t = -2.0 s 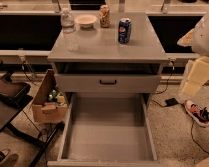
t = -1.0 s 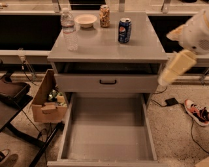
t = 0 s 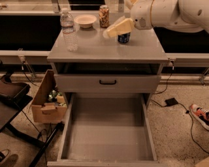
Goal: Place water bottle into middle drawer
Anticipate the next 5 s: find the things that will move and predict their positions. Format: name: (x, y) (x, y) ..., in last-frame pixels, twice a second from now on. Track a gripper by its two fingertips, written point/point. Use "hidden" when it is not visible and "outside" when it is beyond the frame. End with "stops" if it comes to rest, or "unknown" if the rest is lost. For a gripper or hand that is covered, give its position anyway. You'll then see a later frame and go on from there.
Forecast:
clear plastic water bottle: (69, 30) (69, 30) (69, 30) (69, 30) (69, 30) (68, 30) (66, 31) (65, 30) (64, 28) (64, 24) (64, 20)
robot gripper: (104, 35)/(124, 0) (99, 40)/(119, 9) (88, 43)/(106, 18) (77, 44)/(93, 24) (68, 41)/(86, 22) (62, 41)/(77, 23) (56, 36)/(66, 25) (56, 35)/(63, 27) (56, 32)/(63, 24) (56, 30)/(63, 20) (55, 28)/(64, 17)

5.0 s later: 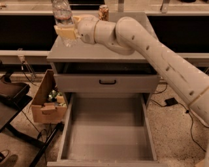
clear plastic water bottle: (64, 20) (76, 49) (85, 82) (85, 87) (82, 90) (86, 102) (89, 112) (92, 119) (94, 125) stops
robot gripper: (55, 28)/(64, 17) (67, 56)/(76, 45) (76, 87)/(85, 76) (76, 92)/(85, 82) (73, 95)/(82, 84) (78, 106)/(86, 96) (84, 117)/(90, 106) (86, 123)/(92, 113) (88, 129)/(94, 120) (88, 130)/(94, 120) (87, 133)/(95, 118)

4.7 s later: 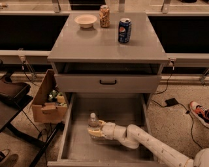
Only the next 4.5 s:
robot gripper: (88, 130)/(94, 120) (86, 135)/(95, 118) (87, 139)/(97, 116) (87, 145)/(100, 116) (88, 152)/(100, 121) (85, 164)/(100, 132) (84, 165)/(102, 131) (88, 158)/(105, 123) (100, 140)/(117, 106) (110, 126)/(126, 93)

